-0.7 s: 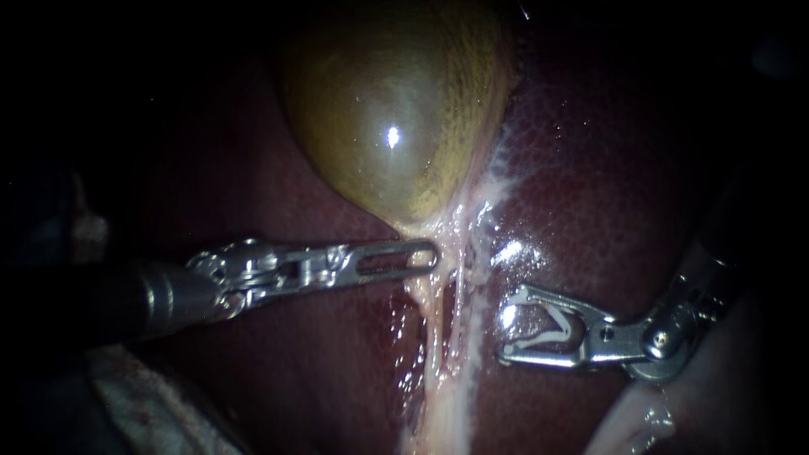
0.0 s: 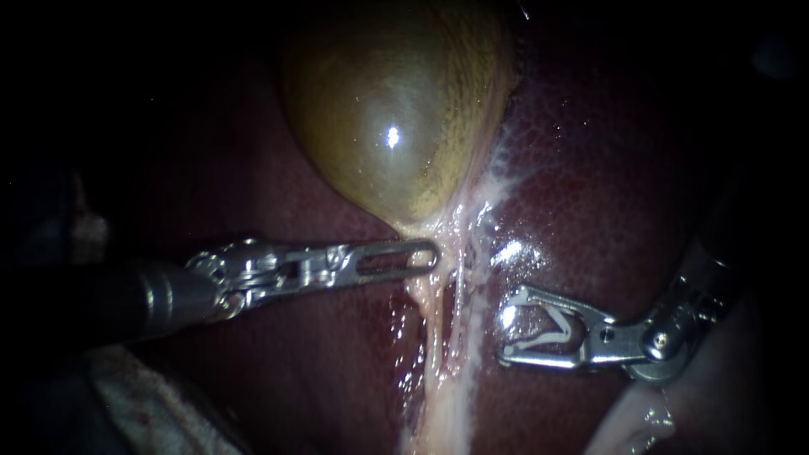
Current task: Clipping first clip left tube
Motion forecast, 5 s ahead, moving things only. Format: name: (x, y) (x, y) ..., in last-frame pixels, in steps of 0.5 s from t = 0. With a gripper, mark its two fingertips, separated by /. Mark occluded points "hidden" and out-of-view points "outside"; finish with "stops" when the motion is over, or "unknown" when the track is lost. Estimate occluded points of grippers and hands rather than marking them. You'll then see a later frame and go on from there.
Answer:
white surgical clip: (538, 327) (529, 331) (525, 332) (523, 332) (496, 346) (472, 353) (465, 351) (459, 351) (449, 356) (432, 372) (426, 373)
right gripper: (513, 292)/(497, 359) (506, 296)/(490, 363) (502, 297)/(486, 365) (499, 297)/(483, 366) (470, 311)/(454, 377) (448, 320)/(429, 381) (442, 319)/(423, 379) (437, 319)/(418, 378) (427, 326)/(408, 384) (410, 343)/(394, 400) (403, 345)/(389, 399)

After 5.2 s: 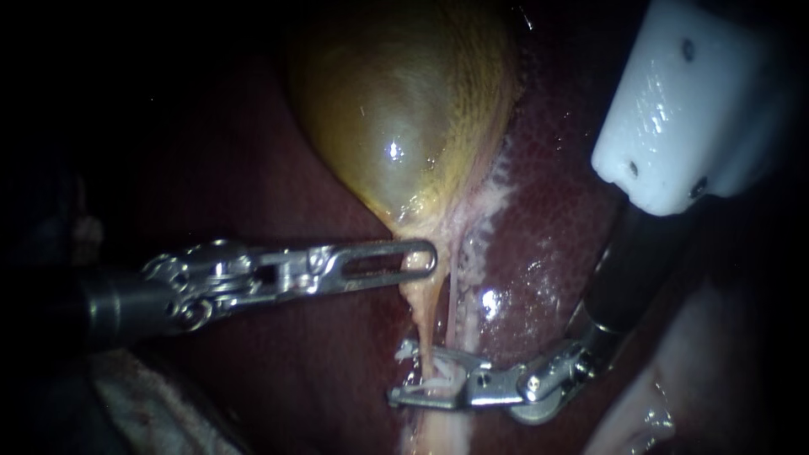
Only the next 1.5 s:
right gripper: (401, 345)/(388, 397) (398, 349)/(388, 397) (394, 357)/(388, 388) (396, 360)/(393, 377)

